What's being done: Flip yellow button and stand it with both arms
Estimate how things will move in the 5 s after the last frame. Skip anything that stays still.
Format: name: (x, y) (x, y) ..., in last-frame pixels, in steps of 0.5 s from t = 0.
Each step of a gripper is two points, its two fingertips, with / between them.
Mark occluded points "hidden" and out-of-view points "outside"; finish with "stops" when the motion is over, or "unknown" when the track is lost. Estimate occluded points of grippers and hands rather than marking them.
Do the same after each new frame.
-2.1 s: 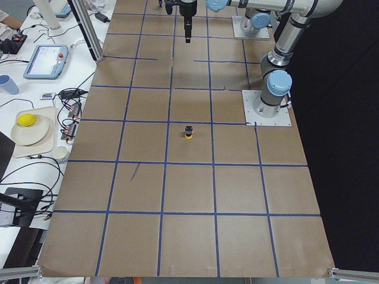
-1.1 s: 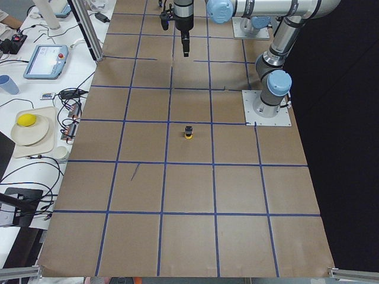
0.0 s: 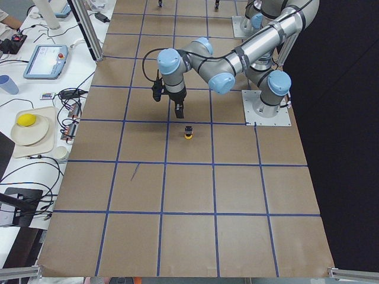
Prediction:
yellow push button with black body: (188, 133) (188, 133) (188, 133) (188, 133) (186, 131) (181, 111) (179, 99) hidden hidden (172, 42) (174, 23)
robot's left gripper: (182, 115)/(182, 100) (186, 132)/(188, 117) (188, 135)/(190, 121) (188, 135)/(189, 124) (187, 132)/(187, 127) (184, 117)/(185, 112) (176, 84)/(177, 78) (177, 64)/(177, 58) (172, 56)/(172, 50) (172, 35)/(172, 30) (174, 16)/(175, 10)

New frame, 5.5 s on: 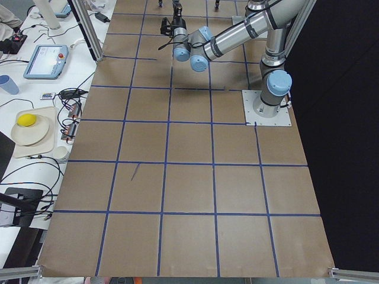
robot's left gripper: (176, 7)/(177, 2) (177, 5)/(178, 0) (178, 4)/outside (178, 2)/outside outside outside outside outside outside (179, 4)/outside (182, 6)/outside

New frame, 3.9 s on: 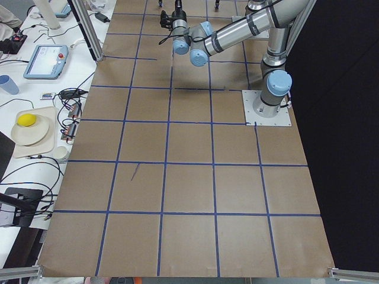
robot's left gripper: outside (178, 2)/outside (182, 4)/outside (176, 12)/outside (171, 23)/(170, 6) (174, 35)/(173, 22) (177, 41)/(177, 30) stops
robot's right gripper: outside outside outside outside outside outside outside outside (184, 0)/outside (186, 0)/outside (186, 2)/(187, 0)

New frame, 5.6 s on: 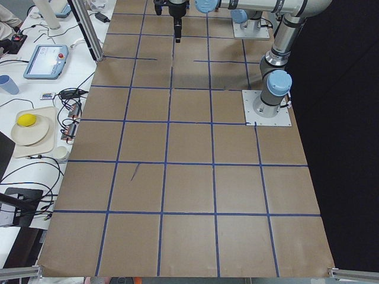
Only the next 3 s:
robot's right gripper: (187, 2)/outside outside outside outside outside stops

